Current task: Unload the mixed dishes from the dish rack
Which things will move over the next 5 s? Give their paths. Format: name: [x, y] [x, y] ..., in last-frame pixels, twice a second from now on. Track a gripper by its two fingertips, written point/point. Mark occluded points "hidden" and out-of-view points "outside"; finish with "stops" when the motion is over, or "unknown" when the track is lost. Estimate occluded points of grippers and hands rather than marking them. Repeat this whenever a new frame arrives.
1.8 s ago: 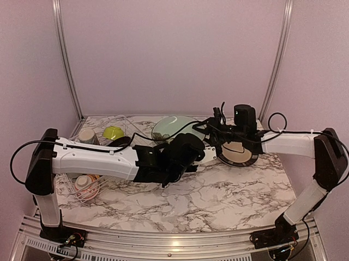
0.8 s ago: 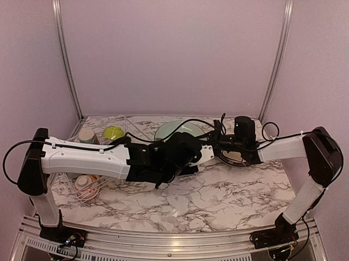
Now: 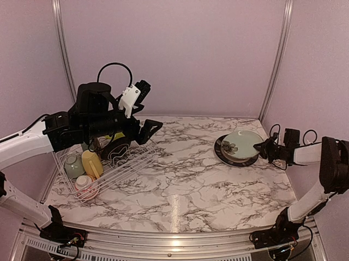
pale green flower plate: [243, 144] [241, 146] [238, 148] stops
red floral plate: [116, 148] [116, 148] [116, 148] [116, 148] [116, 148] [116, 148] [116, 148] [115, 148] [114, 147] [114, 144] [118, 136]
robot's left gripper: [143, 108]/[161, 125] [142, 109]/[161, 125] [125, 105]/[147, 116] [102, 117]/[123, 122] [111, 137]/[125, 140] [116, 141]/[124, 143] [119, 141]/[121, 142] [122, 141]/[123, 142] [121, 138]/[122, 138] [121, 137]/[122, 137] [126, 126]/[127, 126]
robot's right gripper: [254, 145]/[254, 147] [250, 148]/[250, 150] [247, 144]/[254, 151] [250, 144]/[262, 150] [247, 132]/[261, 137] [241, 128]/[254, 135] [257, 119]/[267, 129] [257, 119]/[268, 129] [258, 120]/[269, 130] [258, 120]/[269, 130] [253, 121]/[263, 131]

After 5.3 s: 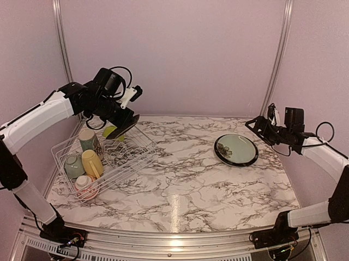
red floral plate: [123, 127] hidden [165, 130] [170, 134] [172, 136] [171, 136] [181, 136] [207, 135] [238, 136] [238, 146] [236, 148]
robot's left gripper: [132, 121]/[133, 122] [155, 131]/[156, 132] [176, 142]/[177, 143] [183, 148]/[184, 149] [184, 149]/[185, 151] [183, 149]/[185, 154] [176, 138]/[184, 157] [155, 113]/[173, 134] [135, 109]/[156, 125] [125, 106]/[147, 120] [121, 105]/[144, 118]
robot's right gripper: [246, 124]/[256, 133] [226, 124]/[238, 132] [198, 119]/[208, 126] [184, 128]/[191, 134] [181, 131]/[184, 135] [182, 133]/[183, 134] [187, 135]/[188, 136] [219, 130]/[219, 131] [251, 135]/[251, 135] [249, 144]/[250, 145] [246, 144]/[247, 146]

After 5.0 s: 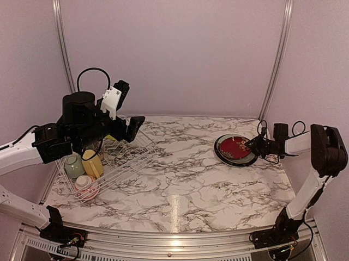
tall coral-patterned mug: [91, 145] [91, 145] [91, 145] [91, 145] [91, 145] [91, 145] [90, 144] [90, 143] [92, 123] [105, 105] [123, 102]
robot's left gripper: [121, 105]/[144, 118] [111, 103]/[134, 111] [89, 108]/[111, 107] [70, 123]/[88, 116] [80, 137]/[98, 131] [80, 140]/[98, 136] [82, 141]/[98, 138] [81, 139]/[97, 137] [75, 111]/[92, 109] [91, 100]/[103, 92] [113, 104]/[114, 91]
robot's right gripper: [245, 144]/[247, 147] [246, 143]/[252, 149] [254, 138]/[264, 143] [257, 129]/[271, 136] [251, 129]/[262, 136] [250, 127]/[260, 133] [251, 125]/[261, 131] [251, 125]/[262, 132] [251, 126]/[262, 132] [244, 126]/[255, 132] [209, 123]/[218, 128]

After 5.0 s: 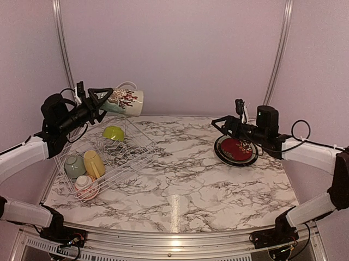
tall coral-patterned mug: [122, 102] [143, 111] [155, 116] [162, 119] [175, 116] [213, 134] [205, 136] [205, 145] stops
robot's left gripper: [111, 103]/[112, 90] [134, 115]/[133, 101] [147, 120]/[145, 106] [155, 122]/[153, 108] [149, 119]/[152, 106] [118, 110]/[132, 102] [114, 108]/[129, 102] [103, 104]/[119, 99] [104, 108]/[121, 104] [101, 116]/[120, 113] [88, 135]/[109, 131]
robot's right gripper: [212, 122]/[222, 128] [179, 105]/[185, 108] [169, 115]/[174, 119] [168, 116]/[169, 117] [176, 112]/[177, 112] [211, 135]/[212, 134] [199, 136]/[200, 135] [196, 144]/[198, 144] [193, 141]/[199, 139] [193, 115]/[205, 112] [203, 116]/[216, 115]

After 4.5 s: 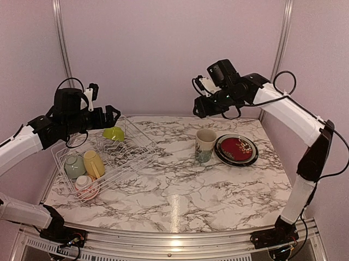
yellow mug: [94, 164] [94, 164] [94, 164] [94, 163] [94, 163] [97, 150] [107, 116] [130, 100] [149, 106] [160, 115] [164, 117]
robot's left gripper: [100, 116]/[120, 114] [86, 136]/[107, 133] [82, 156]/[102, 151] [82, 165]/[103, 161] [85, 163]/[102, 160] [82, 150]/[99, 147] [86, 118]/[102, 113] [126, 102]/[131, 93] [151, 107]/[151, 99] [159, 115]/[160, 107] [165, 119]/[165, 111]
robot's right gripper: [195, 113]/[207, 110] [203, 115]/[216, 114] [203, 115]/[216, 114] [207, 115]/[220, 114] [207, 117]/[220, 116] [208, 116]/[221, 115] [207, 115]/[219, 115] [189, 118]/[196, 120] [170, 119]/[172, 123] [172, 108]/[176, 111] [172, 112]/[172, 112]

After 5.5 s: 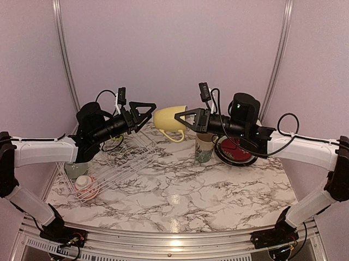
yellow mug: [171, 121] [180, 126] [183, 140] [181, 148] [182, 150] stops
robot's left gripper: [150, 116]/[155, 106] [114, 117]/[127, 108] [101, 116]/[118, 109] [98, 116]/[115, 110] [97, 117]/[115, 111] [100, 119]/[117, 114] [101, 120]/[120, 118] [99, 128]/[115, 117] [104, 138]/[114, 121] [107, 139]/[116, 122] [109, 139]/[115, 123]
robot's right gripper: [176, 115]/[177, 115] [178, 122]/[179, 122] [179, 140]/[180, 140] [172, 146]/[173, 146] [175, 149]/[176, 149] [172, 144]/[179, 142] [169, 132]/[181, 130] [189, 127]/[202, 126] [202, 121]/[214, 121] [204, 117]/[216, 117] [202, 118]/[214, 117]

